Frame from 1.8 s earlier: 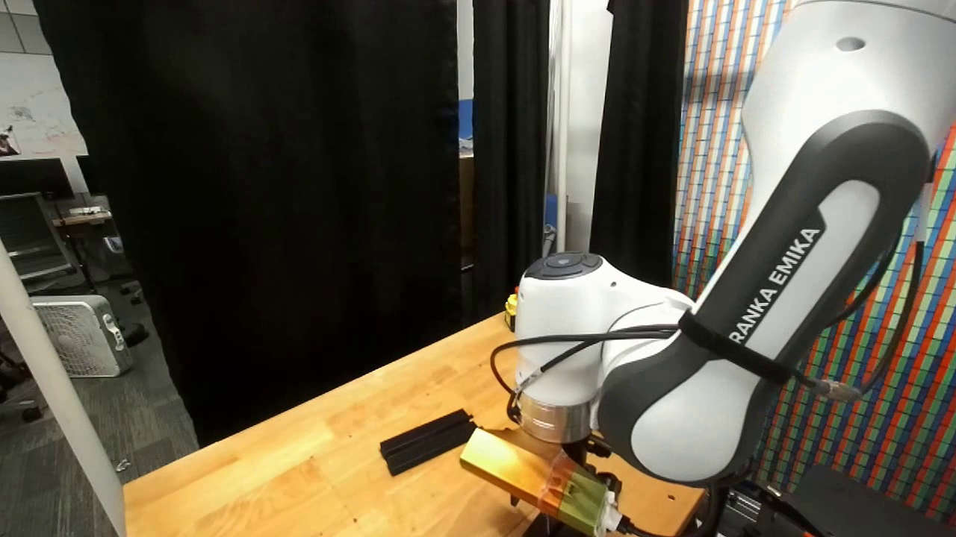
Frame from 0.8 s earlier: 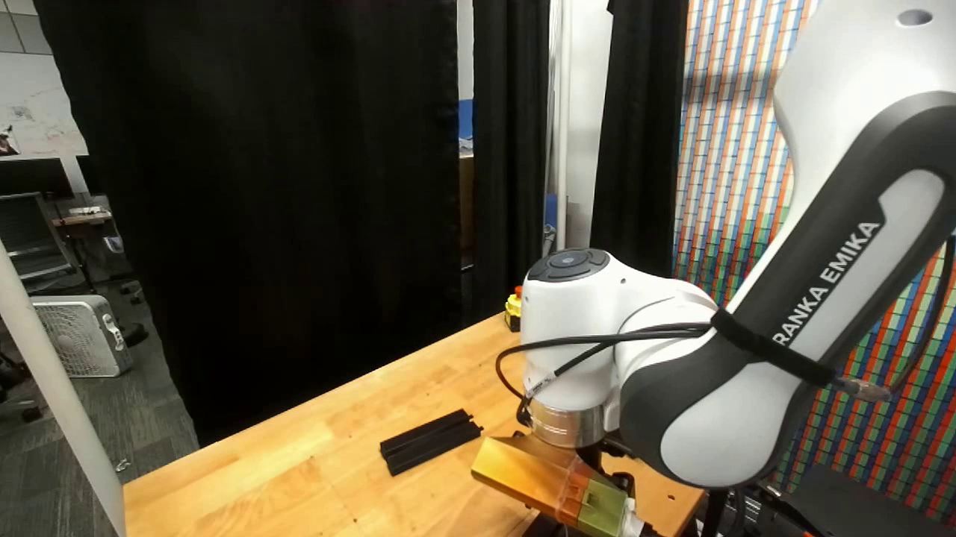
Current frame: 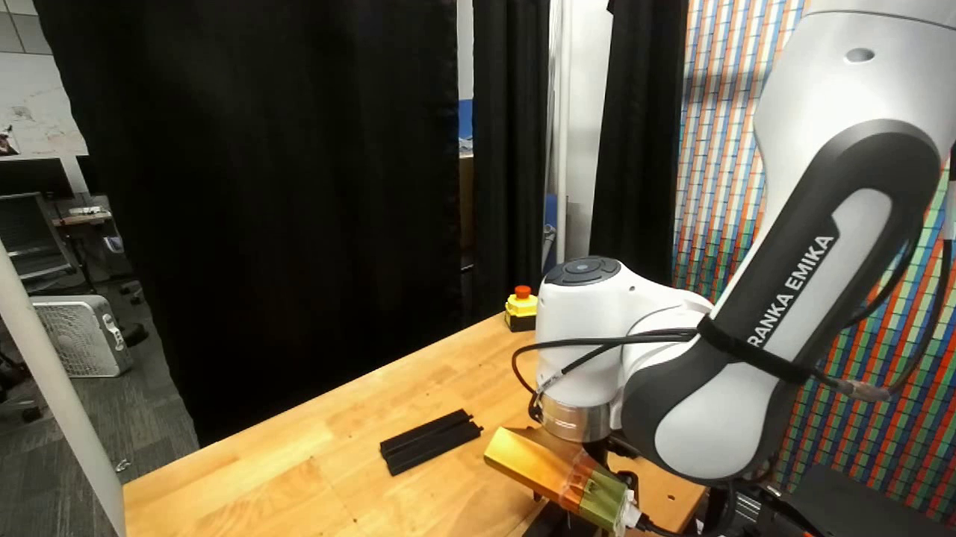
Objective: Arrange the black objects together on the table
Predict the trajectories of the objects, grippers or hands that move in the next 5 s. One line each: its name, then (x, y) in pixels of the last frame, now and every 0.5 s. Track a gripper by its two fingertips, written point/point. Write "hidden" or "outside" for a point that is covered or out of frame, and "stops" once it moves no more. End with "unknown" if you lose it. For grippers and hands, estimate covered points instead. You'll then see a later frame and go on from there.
black grooved rail: (553, 533) (555, 533) (563, 531) (577, 500) (595, 437) (610, 393) stops
gripper: (603, 531)/(540, 498) (594, 530)/(547, 504) (590, 527)/(541, 511) (593, 493)/(545, 495) (608, 421)/(569, 433) (623, 383)/(592, 396) (628, 381)/(601, 396) (627, 385)/(602, 400) stops

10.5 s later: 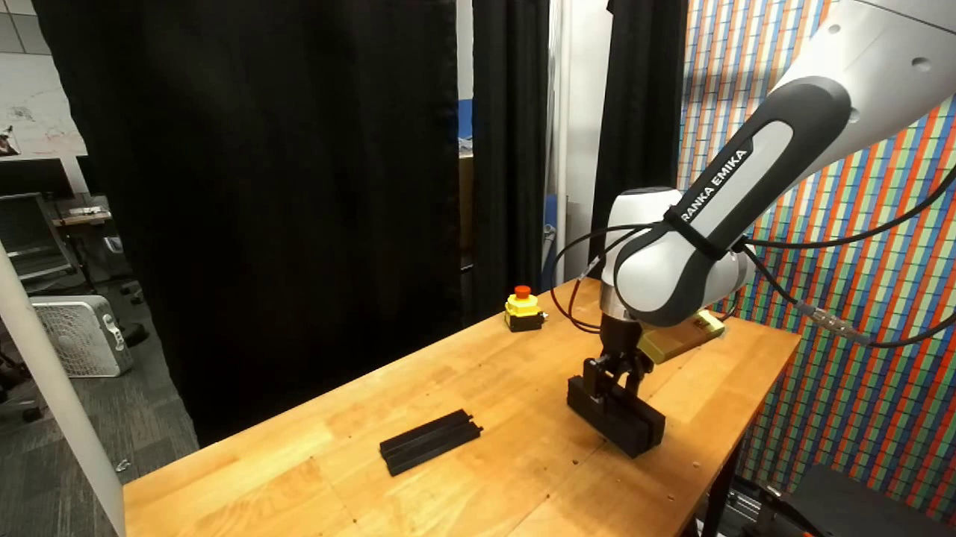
black grooved rail: (430, 442) (430, 442) (430, 442) (430, 442) (430, 442) (430, 442) (430, 442) (430, 442) (430, 440) (430, 437) (443, 421)
gripper: (629, 396)/(601, 411) (631, 388)/(597, 409) (602, 381)/(566, 405) (553, 400)/(522, 439) (495, 409)/(481, 457) (454, 405)/(459, 448) (434, 411)/(446, 450) (431, 416)/(444, 453) (432, 419)/(445, 454) (434, 424)/(442, 450) (441, 413)/(447, 439)

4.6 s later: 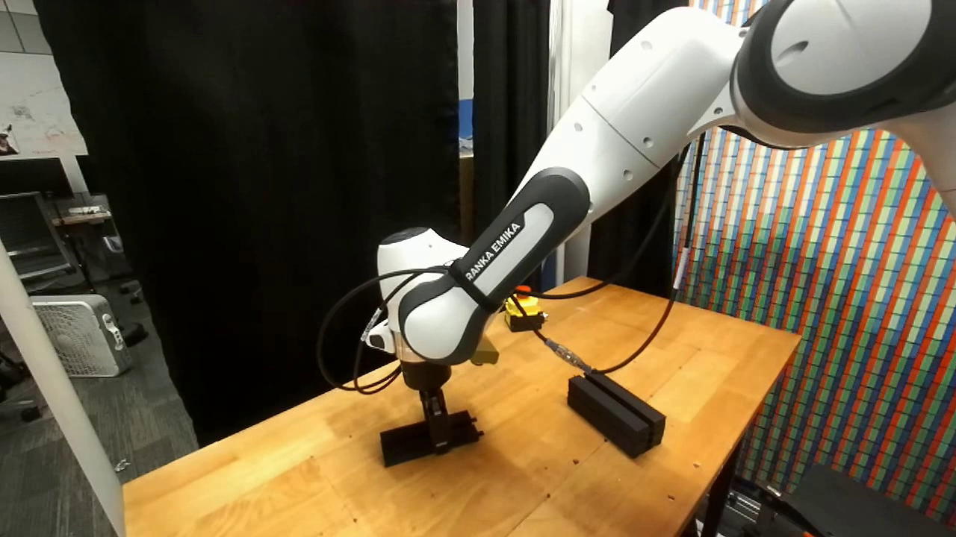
black grooved rail: (430, 437) (446, 417) (494, 394) (550, 374) (578, 374) (598, 377) (609, 381) (615, 386) stops
gripper: (435, 424)/(443, 450) (445, 408)/(450, 434) (502, 383)/(498, 408) (567, 370)/(553, 390) (595, 371)/(572, 388) (617, 375)/(589, 390) (631, 380)/(602, 395) stops

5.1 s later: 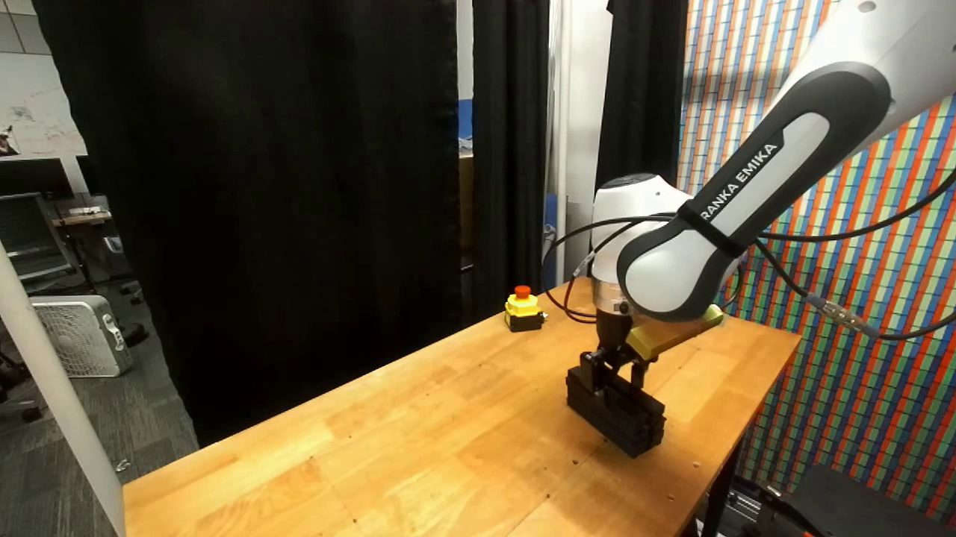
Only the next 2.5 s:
gripper: (635, 385)/(604, 403) (643, 385)/(605, 407) (656, 381)/(616, 405) (703, 371)/(660, 401) (774, 328)/(727, 355) (940, 303)/(898, 330)

